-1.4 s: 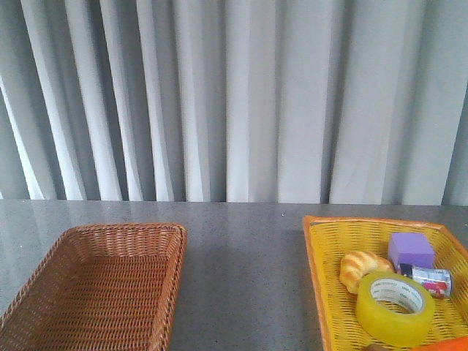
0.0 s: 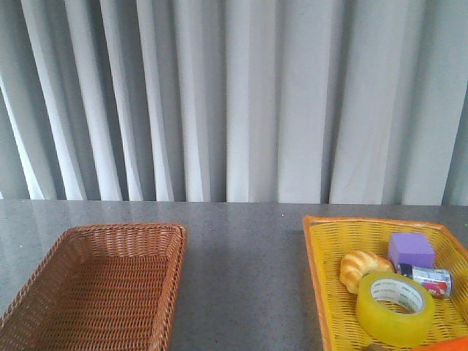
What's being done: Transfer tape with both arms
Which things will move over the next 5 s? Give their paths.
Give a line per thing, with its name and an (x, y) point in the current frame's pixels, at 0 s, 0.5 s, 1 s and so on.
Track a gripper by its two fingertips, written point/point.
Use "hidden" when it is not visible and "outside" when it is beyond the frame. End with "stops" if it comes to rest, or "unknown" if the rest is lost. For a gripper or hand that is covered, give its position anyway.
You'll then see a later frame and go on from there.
yellow tape roll: (396, 309) (396, 309) (396, 309) (396, 309) (396, 309) (396, 309) (396, 309) (396, 309) (390, 297) (375, 269) (330, 252)
robot's right gripper: outside outside outside outside outside outside (454, 307)/outside (416, 305)/(455, 306) (411, 317)/(433, 317) (421, 293)/(435, 293) (344, 246)/(356, 244)

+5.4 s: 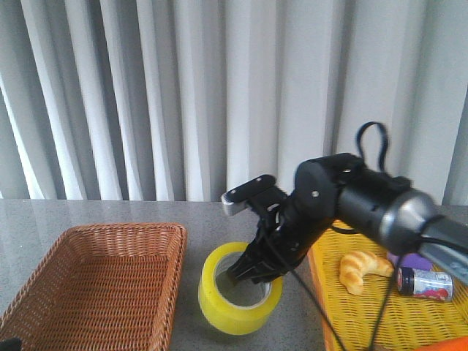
yellow tape roll: (241, 288) (241, 318) stops
robot's left gripper: outside outside outside outside outside outside (49, 259)/(89, 286) (180, 260)/(209, 288) (222, 267)/(245, 288) (223, 296)/(242, 315) (226, 304)/(236, 314)
robot's right gripper: (255, 275)/(266, 269) (251, 301)/(263, 291) (249, 240)/(271, 227) (282, 191)/(306, 181) (380, 291)/(408, 285) outside outside stops

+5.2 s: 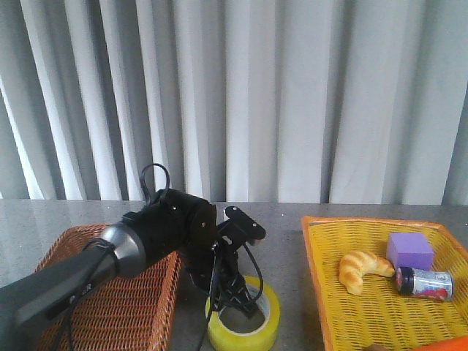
yellow tape roll: (243, 316) (223, 265) (169, 278) (116, 290) (100, 298) (101, 303) (101, 308) stops
robot's left gripper: (226, 292)/(234, 300) (200, 235)/(210, 242) (80, 230)/(91, 235) (78, 277)/(88, 281) (76, 283)/(89, 288) (71, 284)/(87, 289) (23, 217)/(50, 226) outside outside outside outside

